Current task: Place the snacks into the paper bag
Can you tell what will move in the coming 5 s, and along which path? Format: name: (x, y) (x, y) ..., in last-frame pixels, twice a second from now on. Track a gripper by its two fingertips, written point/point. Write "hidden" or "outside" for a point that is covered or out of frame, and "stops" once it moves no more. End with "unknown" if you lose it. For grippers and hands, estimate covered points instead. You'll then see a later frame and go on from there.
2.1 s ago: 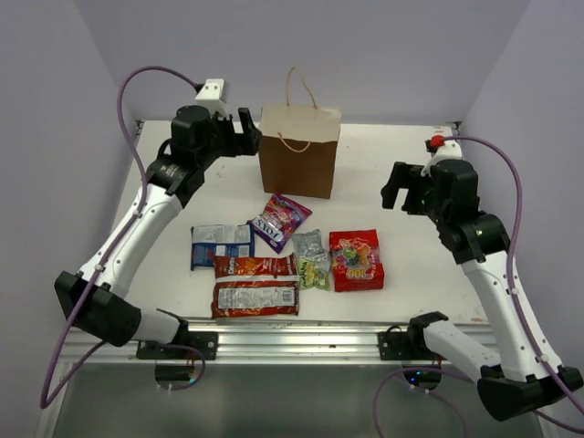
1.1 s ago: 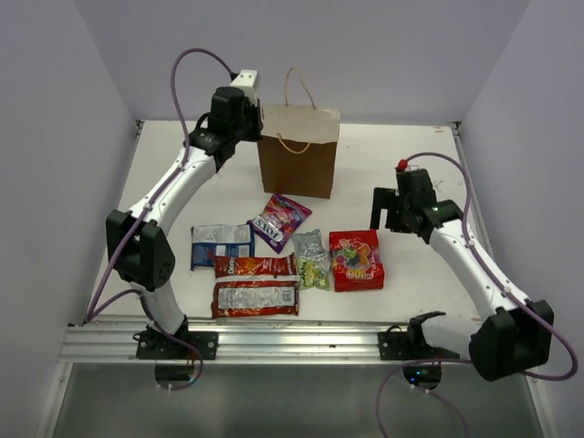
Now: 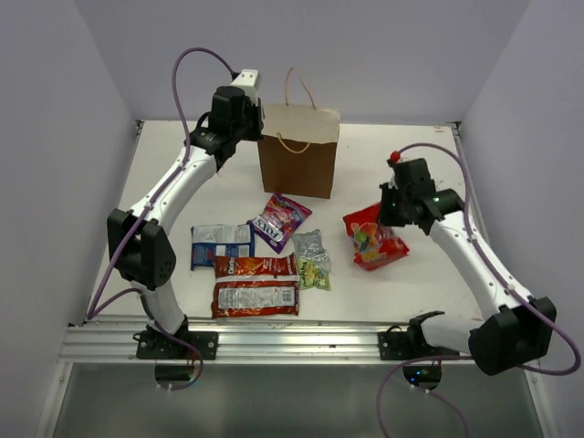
red fruit candy bag: (375, 237) (361, 125) (312, 75) (289, 109) (295, 127) hidden hidden hidden hidden hidden hidden
red Doritos bag: (255, 286) (255, 286) (255, 286) (255, 286) (255, 286) (255, 286) (255, 286) (255, 286) (251, 284) (257, 276) (294, 209)
robot's right gripper: (378, 220)/(378, 220) (375, 111)/(375, 111) (320, 60)/(320, 60) (291, 94)/(291, 94) (286, 104)/(308, 101) (297, 94)/(325, 86) (258, 262)/(276, 246) (244, 278)/(258, 262) (243, 283)/(257, 266) (242, 275)/(243, 275) (278, 195)/(279, 194)

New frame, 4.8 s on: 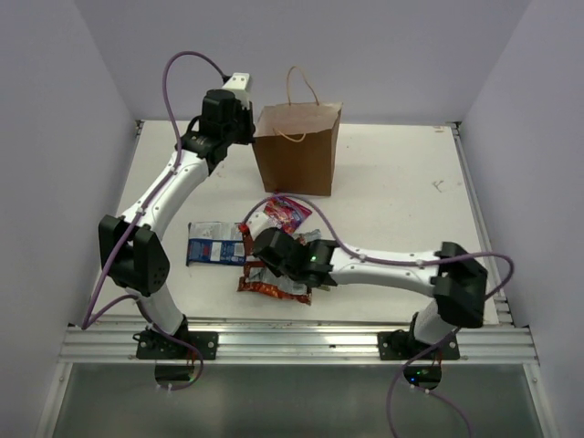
red Doritos bag: (277, 267) (322, 112) (299, 88) (300, 85) (299, 80) (300, 82) (310, 102) (304, 116) (302, 125) stops
robot's right gripper: (271, 254)/(272, 254) (331, 96)/(332, 96) (299, 79)/(300, 79) (305, 75)/(305, 75) (301, 67)/(302, 67) (304, 71)/(304, 71) (318, 96)/(318, 95) (310, 104)/(310, 103) (292, 102)/(320, 81) (290, 159)/(320, 137) (267, 228)/(290, 211)

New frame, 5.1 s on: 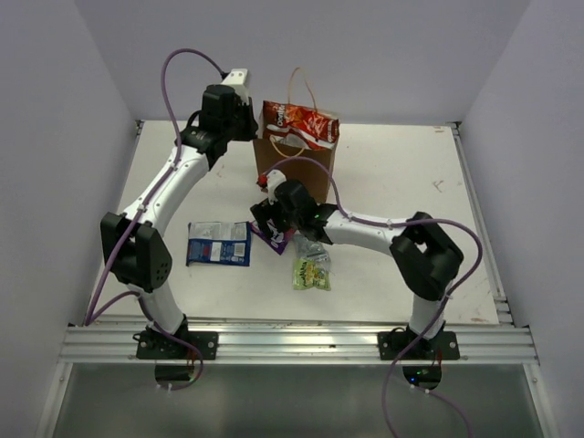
purple Fox's candy bag: (279, 223) (280, 223) (291, 208) (307, 113) (282, 135) (276, 126) (278, 126) (281, 130) stops
robot's right gripper: (260, 227)/(283, 211) (271, 222)/(275, 219) (283, 225)/(283, 225) (311, 98)/(312, 98) (281, 132)/(282, 132) (277, 123)/(277, 123) (275, 128)/(296, 120) (252, 177)/(274, 155) (235, 258)/(249, 239) (221, 257)/(234, 239) (226, 249)/(228, 246)

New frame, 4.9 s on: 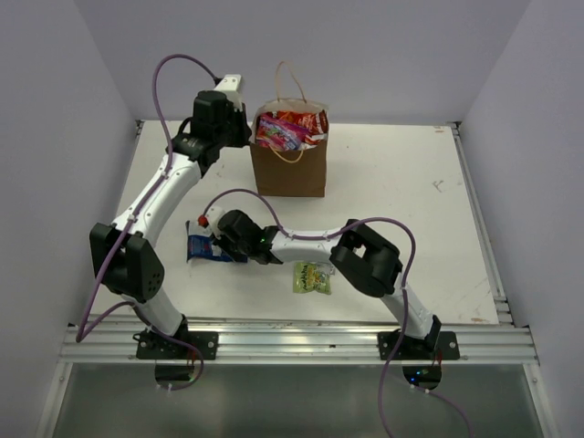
blue and white snack bag: (217, 242) (244, 228) (284, 148) (283, 137) (283, 125) (284, 124) (281, 130) stops
robot's right gripper: (226, 249)/(229, 246) (256, 245)/(256, 245) (321, 144)/(321, 144) (297, 102)/(297, 102) (297, 118)/(297, 118) (296, 128)/(296, 128) (292, 146)/(292, 146) (290, 132)/(315, 109) (310, 231)/(338, 218) (307, 274)/(331, 266) (304, 280)/(307, 278)

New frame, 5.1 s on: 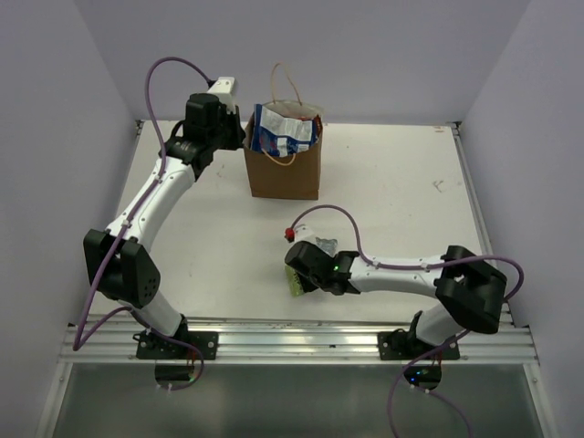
small green snack packet: (301, 279) (304, 141) hidden (291, 147) (292, 147) (293, 146) (293, 146) (293, 146) (290, 148) stops
small silver snack packet: (320, 255) (320, 255) (320, 255) (320, 255) (320, 255) (320, 255) (317, 242) (296, 162) hidden hidden hidden
robot's right gripper: (304, 278)/(304, 278) (310, 147)/(310, 147) (284, 113)/(284, 113) (278, 130)/(306, 119) (305, 188)/(334, 181) (311, 244)/(336, 238) (319, 246)/(320, 246) (305, 138)/(306, 138) (280, 117)/(282, 116) (282, 113)/(316, 103) (317, 118)/(347, 114)

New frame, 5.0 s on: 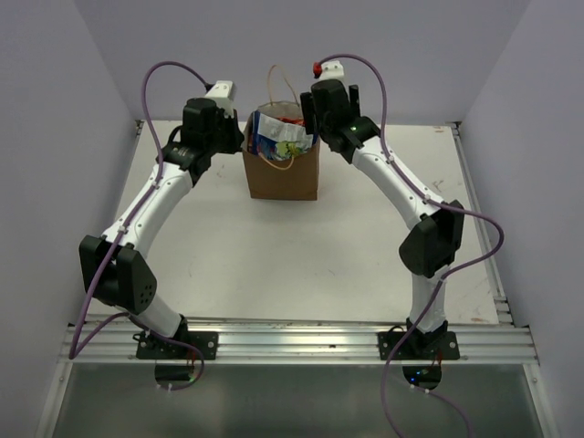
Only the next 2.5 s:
brown paper bag: (282, 151) (282, 152) (281, 162) (285, 185) (309, 209) (307, 217)
red Doritos bag: (287, 135) (286, 136) (282, 145) (281, 167) (300, 194) (298, 203)
blue and white snack bag: (282, 136) (282, 137) (280, 147) (282, 172) (304, 203) (302, 212)
small green snack packet: (288, 150) (289, 152) (287, 164) (290, 190) (317, 219) (317, 228)
small silver snack packet: hidden hidden (302, 162) (306, 190) (331, 215) (331, 222)
robot's left gripper: (242, 136)/(242, 136) (242, 135)/(242, 135) (237, 146)/(237, 146) (241, 164)/(241, 164) (248, 183)/(248, 183) (248, 181)/(248, 181)
robot's right gripper: (317, 118)/(347, 114) (322, 133)/(324, 133) (319, 142)/(319, 142) (324, 170)/(324, 170) (347, 195)/(347, 195) (334, 195)/(334, 195)

